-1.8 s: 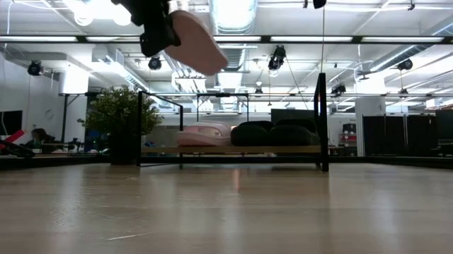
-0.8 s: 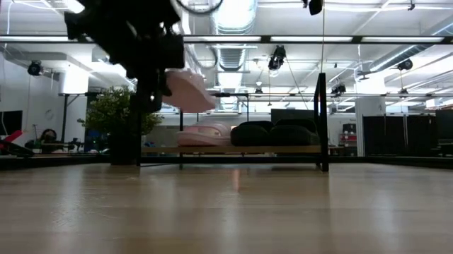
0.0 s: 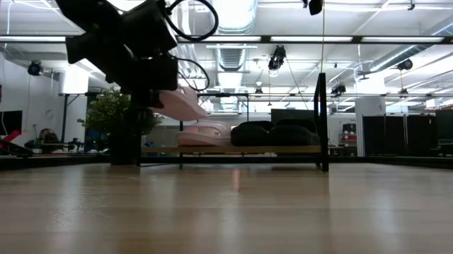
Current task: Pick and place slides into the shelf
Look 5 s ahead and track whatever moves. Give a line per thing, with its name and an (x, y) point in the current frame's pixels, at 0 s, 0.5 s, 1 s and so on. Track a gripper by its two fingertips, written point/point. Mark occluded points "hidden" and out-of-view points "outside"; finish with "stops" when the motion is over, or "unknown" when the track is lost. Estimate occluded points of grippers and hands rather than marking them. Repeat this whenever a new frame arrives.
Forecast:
pink slide sandal: (177, 103) (171, 113) (175, 128) (180, 127) (178, 131) (178, 132) stops
pink slide sandal: (204, 134) (204, 134) (207, 134) (213, 133) (212, 133) (216, 133) (219, 133) stops
black slide sandal: (252, 133) (252, 133) (256, 133) (260, 133) (258, 133) (260, 133) (263, 133) stops
black slide sandal: (294, 133) (294, 133) (297, 133) (302, 133) (300, 133) (301, 133) (305, 133) stops
wooden shelf with black metal frame: (233, 130) (233, 130) (236, 130) (241, 130) (238, 130) (240, 130) (243, 130) stops
robot's left gripper: (162, 103)/(162, 104) (159, 111)/(159, 113) (160, 133)/(160, 134) (163, 125)/(162, 126) (170, 132)/(170, 133) (172, 138)/(170, 144) (181, 127)/(177, 142) (183, 116)/(180, 131) (179, 127)/(171, 142) (177, 105)/(170, 117) (188, 2)/outside
robot's right gripper: outside outside outside outside outside/(275, 1) outside outside outside outside outside outside

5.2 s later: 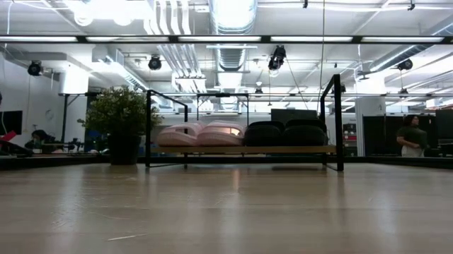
robot's left gripper: outside outside outside outside (99, 18)/(99, 18) (111, 56)/(111, 56) (111, 76)/(111, 76) (113, 78)/(113, 78) (112, 78)/(112, 78) (111, 75)/(111, 75) (114, 71)/(114, 71)
robot's right gripper: outside outside outside outside (340, 17)/(340, 17) (340, 40)/(340, 40) (340, 57)/(340, 57) (352, 56)/(352, 56) (362, 61)/(362, 61) (359, 63)/(359, 63) (359, 63)/(359, 63)

